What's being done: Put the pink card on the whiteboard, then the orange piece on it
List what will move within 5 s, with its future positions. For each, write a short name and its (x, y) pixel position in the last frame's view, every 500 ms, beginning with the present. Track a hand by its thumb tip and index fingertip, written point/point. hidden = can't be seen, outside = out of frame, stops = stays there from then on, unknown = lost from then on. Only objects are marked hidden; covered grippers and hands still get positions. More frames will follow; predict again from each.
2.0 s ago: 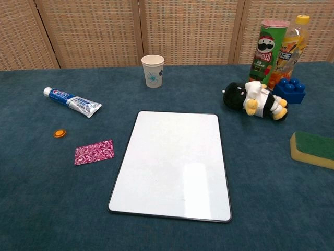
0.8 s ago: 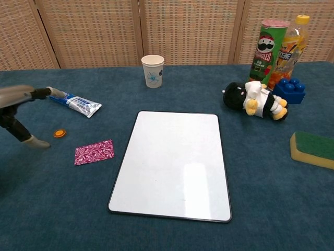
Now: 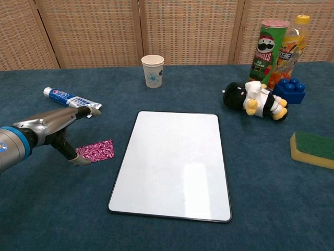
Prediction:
pink patterned card: (94, 152) (94, 152) (93, 152) (91, 149) (91, 149) (91, 149) (91, 149) (91, 149) (89, 152) (83, 143) (94, 129)
silver robot hand: (90, 162)/(100, 113) (89, 168)/(100, 119) (81, 166)/(89, 117) (67, 152)/(75, 111) (68, 150)/(82, 124) (74, 153)/(88, 127) (81, 157)/(95, 133) (85, 161)/(98, 137) (83, 163)/(93, 140) (79, 150)/(82, 135) (92, 136)/(92, 121)

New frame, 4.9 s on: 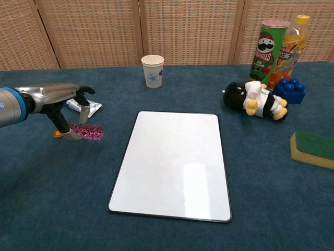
pink patterned card: (84, 132) (136, 118) (158, 144) stops
round orange piece: (59, 133) (59, 133) (59, 133) (59, 133) (59, 133) (59, 133) (59, 133) (59, 133) (57, 131) (64, 124) (100, 107)
silver robot hand: (81, 139)/(82, 124) (133, 127)/(135, 109) (138, 133)/(156, 89) (90, 128)/(106, 96) (55, 132)/(64, 117) (54, 137)/(61, 124) (56, 139)/(62, 127) (58, 139)/(63, 128) (57, 137)/(61, 126) (64, 130)/(67, 119) (100, 113)/(104, 103)

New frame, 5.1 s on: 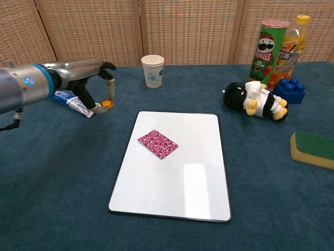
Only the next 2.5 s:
round orange piece: (107, 104) (150, 123) (159, 132) (161, 138) stops
silver robot hand: (107, 110)/(111, 99) (151, 130)/(154, 118) (161, 138)/(163, 127) (159, 143)/(169, 118) (130, 121)/(144, 75) (88, 86)/(102, 31)

